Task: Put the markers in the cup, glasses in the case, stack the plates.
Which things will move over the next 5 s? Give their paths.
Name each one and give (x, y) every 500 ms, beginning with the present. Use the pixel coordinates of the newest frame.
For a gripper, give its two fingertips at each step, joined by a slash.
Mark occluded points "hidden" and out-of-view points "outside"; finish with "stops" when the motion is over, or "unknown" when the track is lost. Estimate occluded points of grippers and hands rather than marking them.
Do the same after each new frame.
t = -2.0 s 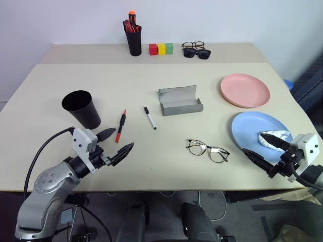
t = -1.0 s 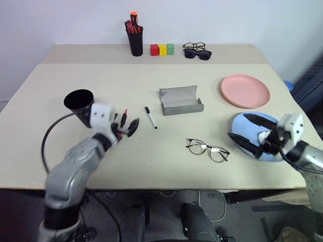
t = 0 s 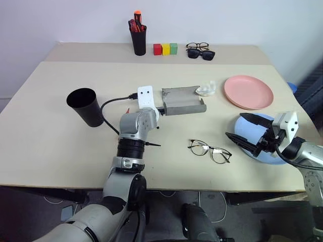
white marker with black cap: (153, 117) hidden (158, 123) (160, 124) (158, 123) (155, 109) (142, 61) (70, 60) hidden (87, 104) (84, 104)
crumpled white tissue: (206, 89) (208, 101) (208, 101) (208, 101) (208, 101) (208, 101) (208, 101) (208, 101) (208, 101) (207, 101) (203, 101)
left gripper: (142, 112)/(162, 111) (149, 114)/(152, 114) (144, 99)/(158, 99) (138, 99)/(158, 101) (150, 117)/(165, 121) (153, 107)/(157, 108) (141, 61)/(145, 62) (68, 62)/(72, 61) (80, 72)/(100, 73) (110, 97)/(138, 100) (107, 120)/(132, 122)
right gripper: (225, 133)/(239, 113) (225, 132)/(240, 112) (222, 128)/(237, 109) (219, 127)/(234, 108) (221, 128)/(237, 109) (220, 127)/(236, 108) (213, 122)/(228, 103) (207, 119)/(221, 101) (208, 120)/(222, 101) (210, 120)/(224, 102) (212, 122)/(227, 104)

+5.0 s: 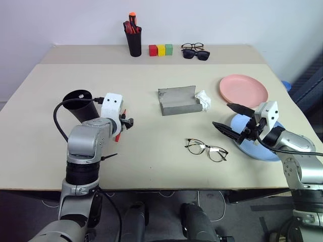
red and black marker: (121, 126) (121, 126) (121, 126) (89, 89) (57, 52) (81, 97) (78, 100) stops
gray glasses case: (182, 101) (182, 101) (182, 101) (182, 101) (182, 101) (182, 101) (182, 101) (184, 101) (185, 110) (174, 127) (171, 127)
left gripper: (107, 120)/(132, 122) (119, 122)/(123, 122) (120, 122)/(124, 123) (87, 89)/(93, 89) (55, 57)/(62, 56) (79, 78)/(101, 80) (160, 83)/(174, 95) (177, 106)/(182, 116) (176, 118)/(179, 122) (162, 137)/(164, 142) (162, 137)/(164, 146)
right gripper: (212, 122)/(227, 104) (213, 123)/(228, 105) (207, 130)/(218, 109) (204, 128)/(214, 107) (200, 126)/(211, 104) (202, 125)/(213, 105) (210, 127)/(225, 108) (224, 135)/(241, 116) (225, 135)/(244, 117) (225, 140)/(243, 122) (220, 149)/(235, 130)

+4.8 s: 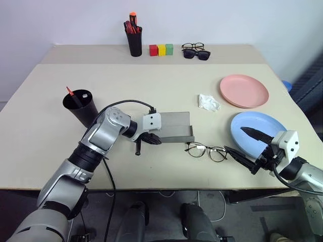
white marker with black cap: (89, 103) (89, 103) (89, 103) (89, 103) (86, 104) (82, 106) (80, 106) (80, 106) (83, 105) stops
red and black marker: (78, 100) (78, 100) (78, 100) (78, 100) (75, 100) (70, 102) (68, 103) (68, 103) (71, 102) (74, 101) (74, 101)
gray glasses case: (171, 128) (173, 126) (173, 126) (173, 126) (172, 126) (169, 124) (165, 122) (164, 122) (167, 122) (170, 122) (170, 122)
thin-framed round eyeglasses: (206, 152) (206, 152) (206, 152) (207, 151) (198, 130) (180, 119) (170, 120) (169, 118) (171, 120) stops
blue plate: (261, 136) (261, 136) (261, 136) (261, 136) (260, 136) (256, 134) (254, 133) (254, 133) (257, 135) stops
left gripper: (159, 139)/(162, 143) (166, 134)/(167, 151) (156, 125)/(158, 141) (140, 120)/(146, 135) (130, 118)/(138, 131) (124, 128)/(132, 143) (117, 142)/(122, 160) (118, 145)/(122, 164) (120, 126)/(128, 141) (129, 101)/(139, 111) (146, 87)/(156, 92)
right gripper: (224, 146)/(240, 128) (215, 153)/(227, 133) (203, 161)/(210, 142) (206, 157)/(209, 148) (200, 135)/(201, 130) (182, 125)/(183, 119) (171, 124)/(171, 120) (170, 122)/(170, 118) (181, 121)/(184, 106) (204, 135)/(211, 113) (229, 157)/(241, 136)

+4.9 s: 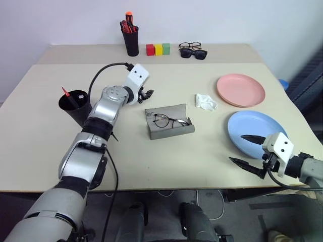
gray glasses case: (170, 122) (170, 122) (170, 122) (170, 122) (169, 131) (167, 144) (167, 144) (167, 144) (167, 144) (167, 144) (164, 143)
blue plate: (259, 136) (259, 136) (259, 136) (259, 136) (259, 136) (259, 136) (259, 136) (262, 123) (265, 110) (263, 74) (245, 79)
left gripper: (143, 86)/(154, 90) (158, 93)/(166, 100) (165, 96)/(171, 104) (162, 95)/(166, 100) (167, 113)/(170, 117) (172, 127)/(174, 132) (183, 118)/(186, 134) (182, 118)/(187, 137) (182, 118)/(188, 141) (176, 118)/(184, 140) (164, 119)/(175, 139)
right gripper: (229, 157)/(240, 136) (230, 154)/(244, 134) (230, 151)/(246, 131) (228, 149)/(243, 130) (229, 147)/(245, 129) (232, 147)/(249, 130) (234, 151)/(251, 138) (239, 135)/(251, 127) (244, 119)/(251, 116) (239, 84)/(244, 81) (216, 87)/(226, 79)

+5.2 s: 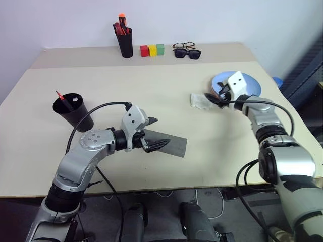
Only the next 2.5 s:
crumpled white tissue: (201, 101) (201, 101) (201, 101) (211, 83) (222, 78) (227, 81)
left gripper: (158, 120)/(171, 140) (154, 120)/(168, 139) (150, 120)/(165, 139) (152, 120)/(167, 139) (152, 112)/(168, 129) (147, 105)/(165, 122)
right gripper: (204, 94)/(218, 83) (205, 100)/(213, 93) (205, 106)/(209, 103) (218, 85)/(220, 82) (236, 75)/(239, 69) (239, 77)/(243, 73)

